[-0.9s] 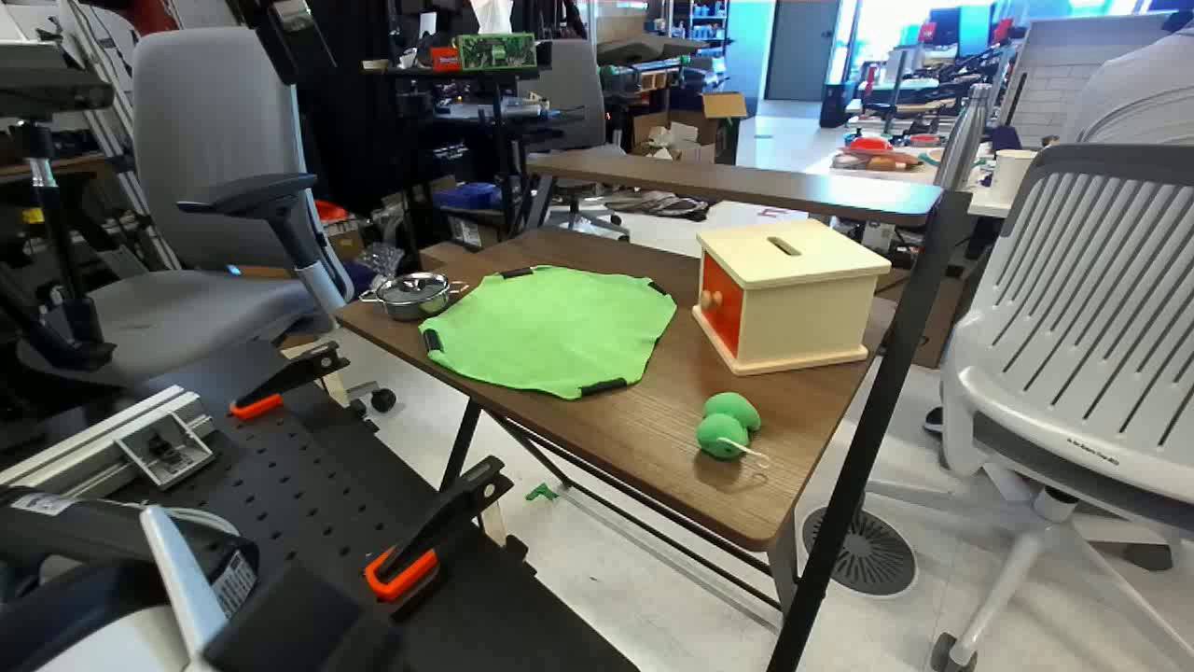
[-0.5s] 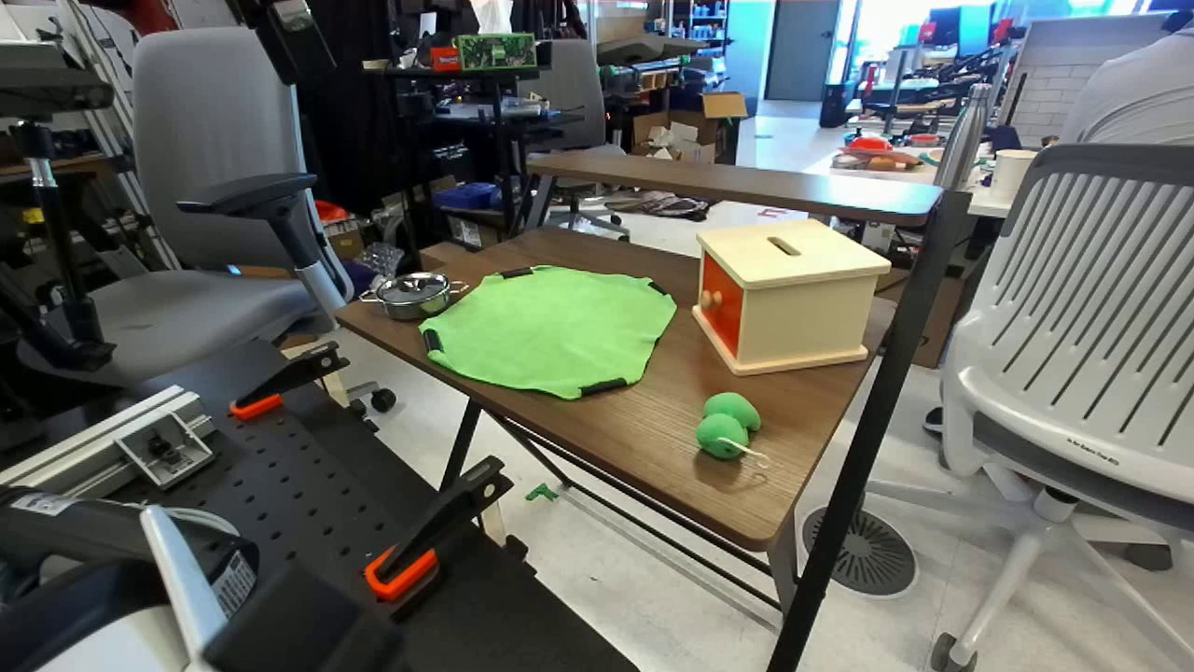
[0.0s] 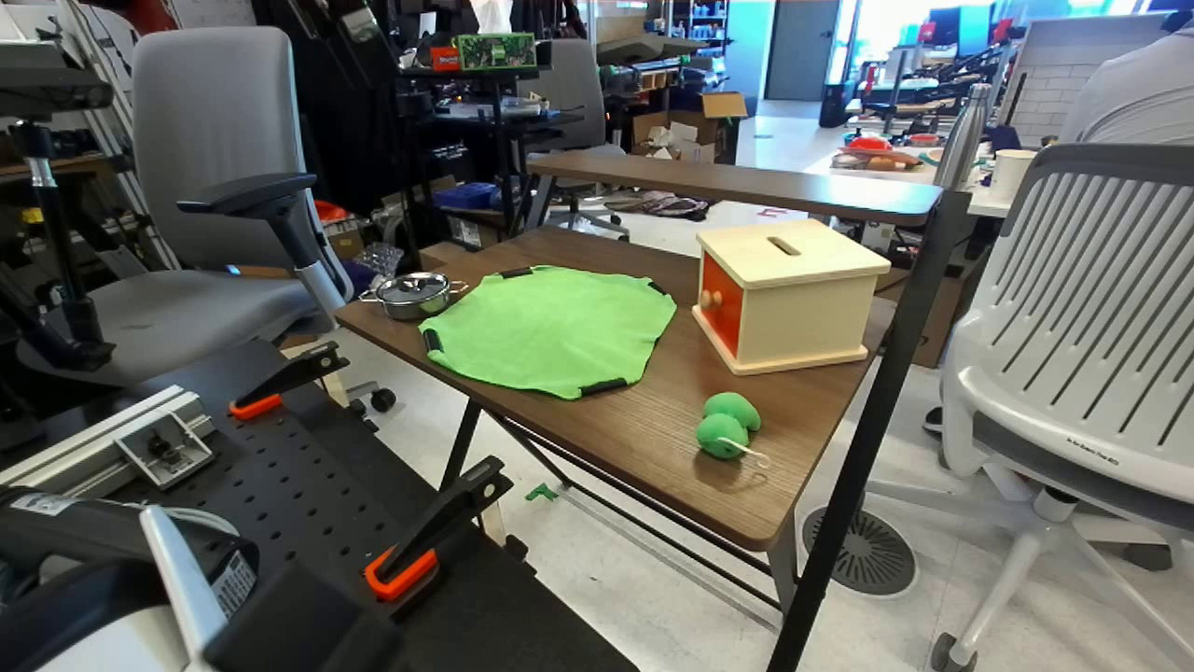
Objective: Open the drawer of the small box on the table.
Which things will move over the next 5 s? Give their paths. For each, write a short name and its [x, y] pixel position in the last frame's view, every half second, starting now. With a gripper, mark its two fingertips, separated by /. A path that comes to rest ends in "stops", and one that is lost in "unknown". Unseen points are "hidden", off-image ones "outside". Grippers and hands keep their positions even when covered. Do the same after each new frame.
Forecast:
gripper: [389, 79]/[371, 87] [503, 160]/[476, 153] [587, 225]/[556, 202] [623, 270]/[602, 226] [648, 295]/[631, 247] [688, 319]/[668, 271] [696, 333]/[676, 289] [709, 328]/[689, 287] [710, 314]/[700, 297] [706, 310]/[700, 298] [700, 311]/[694, 299]

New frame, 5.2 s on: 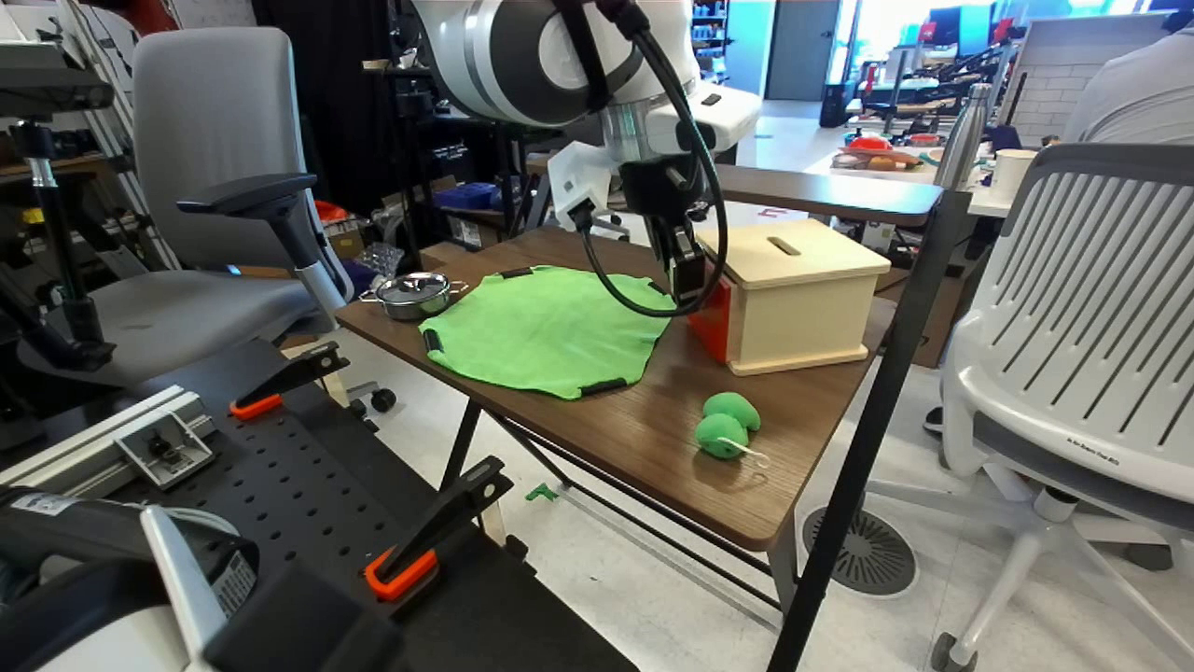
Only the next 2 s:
wooden drawer with red front: [748, 301] [725, 304] [701, 308] stops
gripper: [688, 312]/[682, 301] [652, 319]/[646, 307] [631, 329]/[623, 314] [606, 352]/[591, 316] [597, 323]/[571, 283]

